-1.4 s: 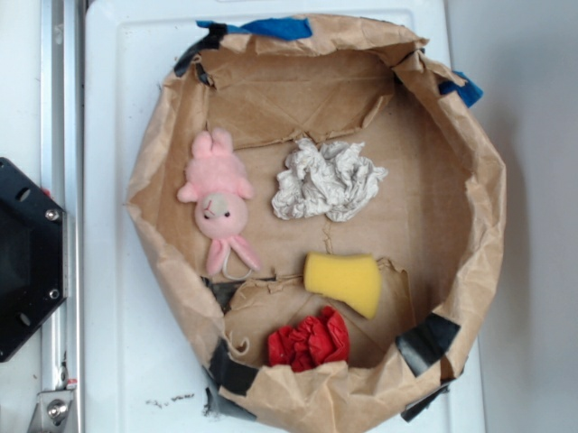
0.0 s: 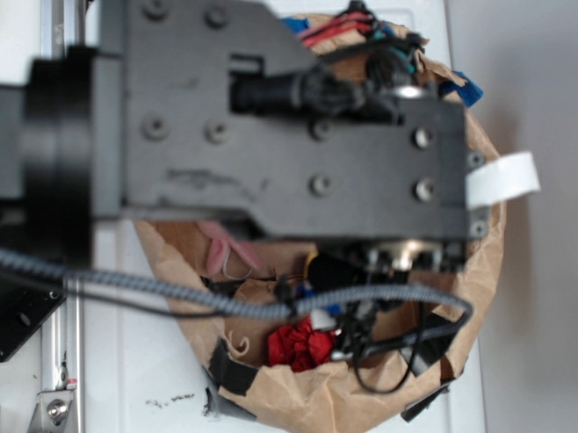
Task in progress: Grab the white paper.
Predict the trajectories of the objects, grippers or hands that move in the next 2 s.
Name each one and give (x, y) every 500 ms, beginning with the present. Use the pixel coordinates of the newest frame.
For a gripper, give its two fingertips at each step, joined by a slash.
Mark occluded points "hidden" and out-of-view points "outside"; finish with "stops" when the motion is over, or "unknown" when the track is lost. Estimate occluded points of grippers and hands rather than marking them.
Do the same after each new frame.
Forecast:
yellow sponge: (344, 282) (347, 277) (350, 271) (350, 267) (340, 269)
black robot gripper: (348, 266)/(352, 113) (354, 250)/(356, 114) (361, 234)/(360, 116) (364, 220)/(361, 117) (356, 218)/(352, 114)

